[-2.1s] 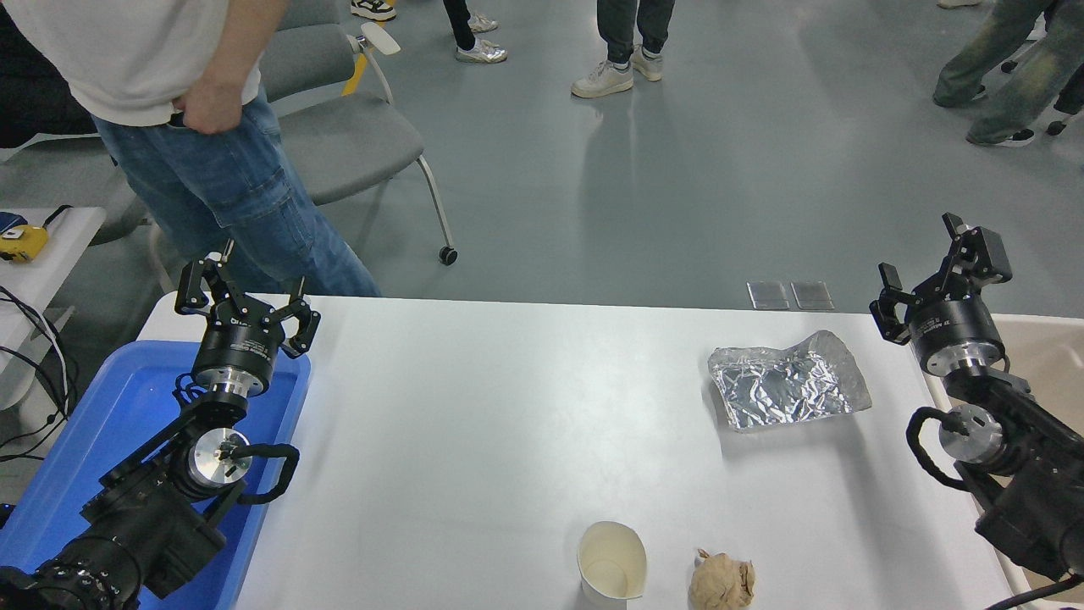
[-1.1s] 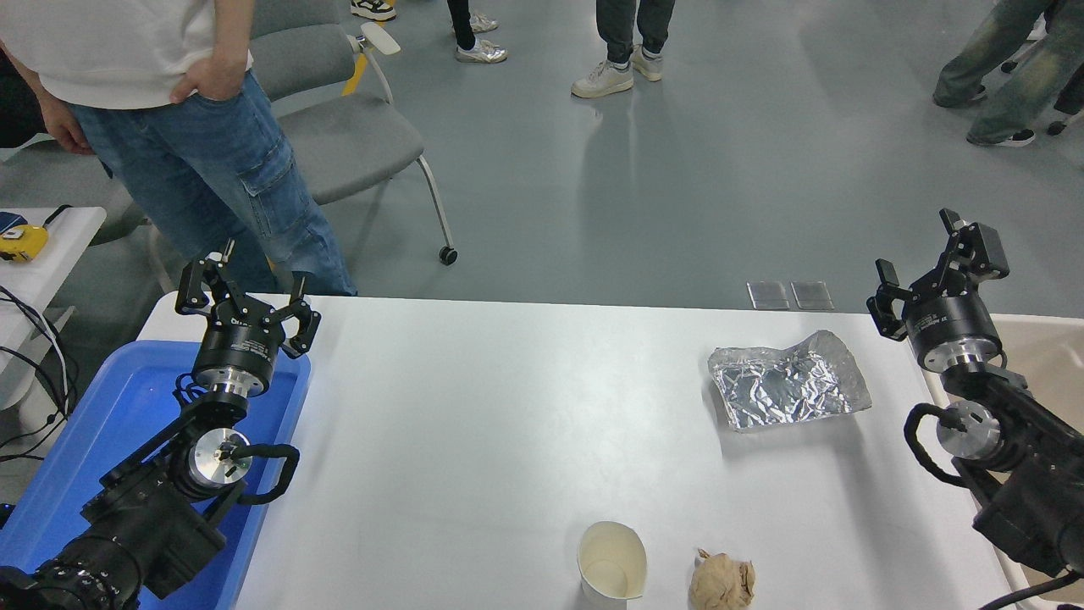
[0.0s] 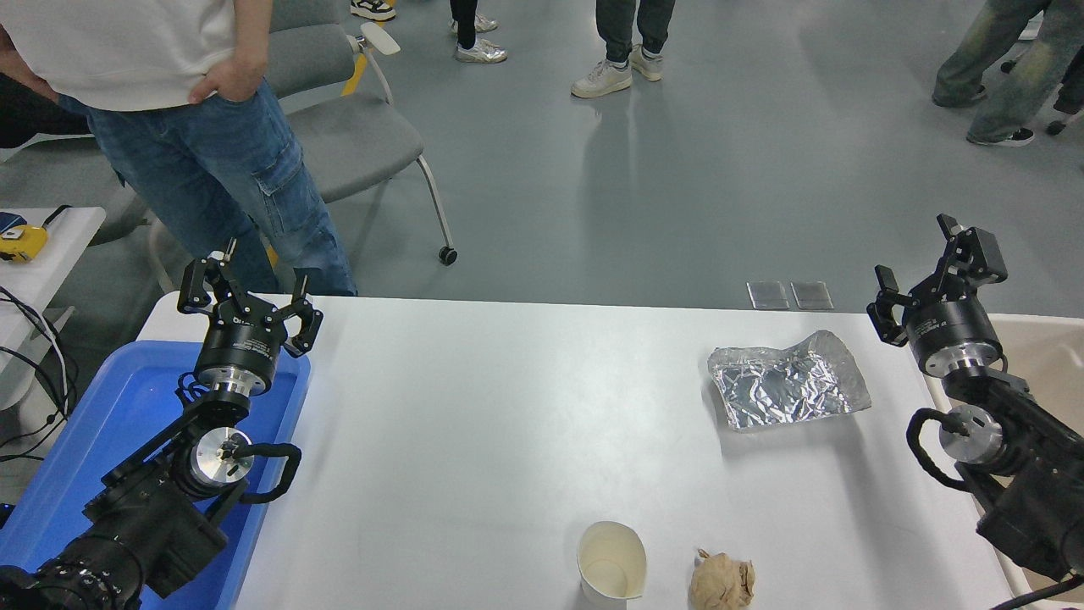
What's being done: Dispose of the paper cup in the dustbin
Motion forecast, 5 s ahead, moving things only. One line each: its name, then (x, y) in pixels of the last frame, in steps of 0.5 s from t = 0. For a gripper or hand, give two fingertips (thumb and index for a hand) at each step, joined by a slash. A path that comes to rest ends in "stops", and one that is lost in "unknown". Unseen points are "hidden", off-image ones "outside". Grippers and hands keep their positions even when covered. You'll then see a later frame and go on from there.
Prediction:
robot's right gripper: (944, 213)/(885, 259) (912, 194)/(855, 246) (781, 195)/(755, 258) (634, 323)/(645, 365) (565, 468)/(610, 457) (581, 532)/(623, 488) (601, 547)/(638, 496) (606, 567)/(640, 515) (615, 551)/(619, 546) (614, 551)/(614, 551) (613, 537)/(613, 537)

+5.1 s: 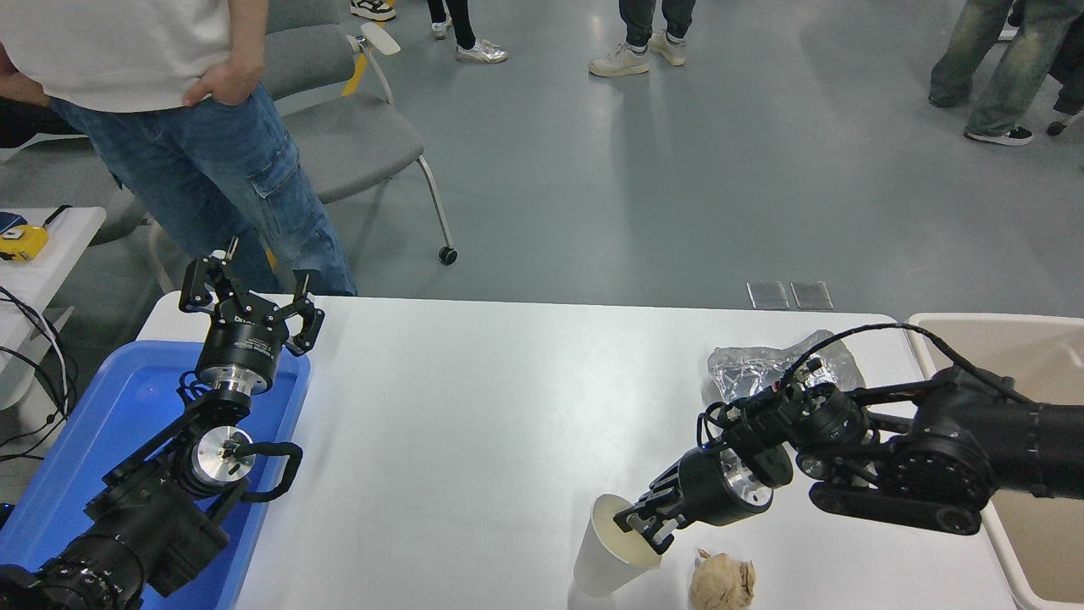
white paper cup: (615, 546) (646, 434) (677, 349) (706, 301) (814, 249) (938, 209) (1042, 234) (1077, 306) (1074, 382) (1070, 425) (1051, 445)
bystander's hand: outside outside outside outside outside outside outside (27, 149)/(44, 146) (36, 181)/(52, 181) stops
robot's right gripper: (616, 521)/(616, 521) (650, 411)/(650, 411) (692, 305)/(692, 305) (723, 278)/(723, 278) (837, 228)/(837, 228) (991, 199)/(991, 199) outside outside outside outside outside

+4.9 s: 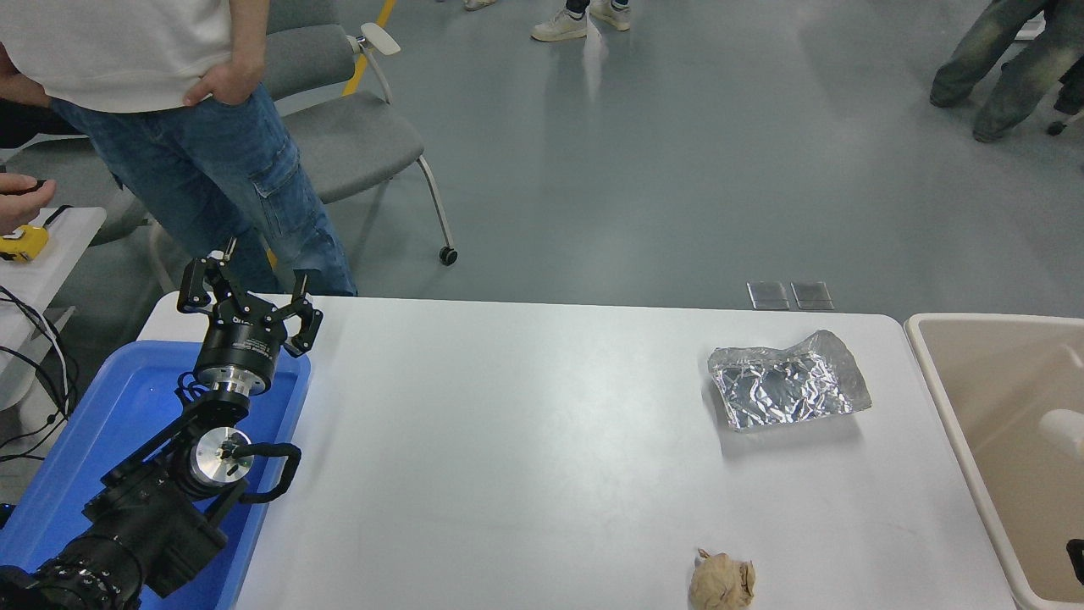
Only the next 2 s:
white paper cup: (1070, 434) (988, 479) hidden hidden hidden
bystander's hand: (36, 181)/(52, 181) (34, 178)/(54, 180) (34, 174)/(55, 177) (36, 151)/(56, 159) outside
robot's right gripper: outside outside outside outside (1046, 298)/(990, 351)

